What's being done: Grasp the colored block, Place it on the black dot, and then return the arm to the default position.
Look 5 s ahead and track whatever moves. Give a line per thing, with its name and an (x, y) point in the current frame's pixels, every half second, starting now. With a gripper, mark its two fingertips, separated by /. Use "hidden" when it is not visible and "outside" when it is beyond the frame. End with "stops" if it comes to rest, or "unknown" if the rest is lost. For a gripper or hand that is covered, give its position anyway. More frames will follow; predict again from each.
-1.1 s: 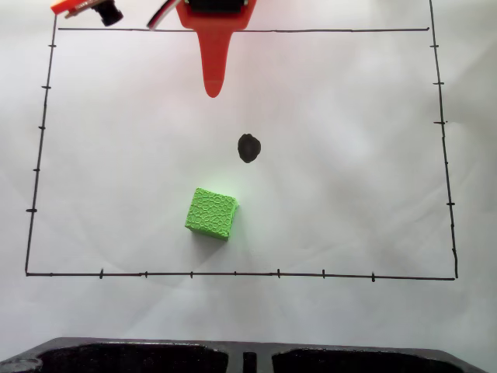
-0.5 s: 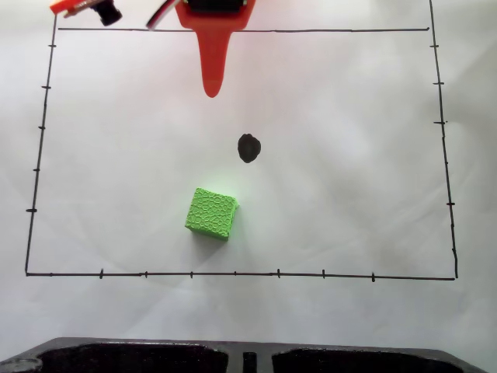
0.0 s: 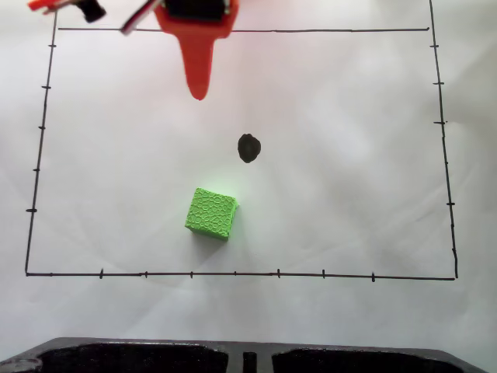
green textured cube: (211, 214) (211, 214) (211, 214) (211, 214) (211, 214) (218, 199) (230, 174) (242, 149) (246, 139) (244, 140) (241, 141)
gripper: (198, 105)/(198, 105) (188, 133)/(181, 143) (200, 172)/(171, 219) (220, 183)/(190, 243) (230, 193)/(208, 243) (224, 201)/(212, 229) (231, 188)/(222, 214) (253, 137)/(249, 163) (248, 129)/(244, 154) (249, 118)/(243, 176) (259, 71)/(273, 128)

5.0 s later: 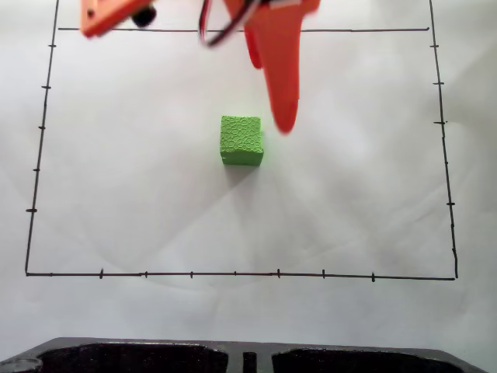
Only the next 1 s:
gripper: (259, 71)/(273, 128) (238, 49)/(247, 64) (236, 90)/(236, 91)

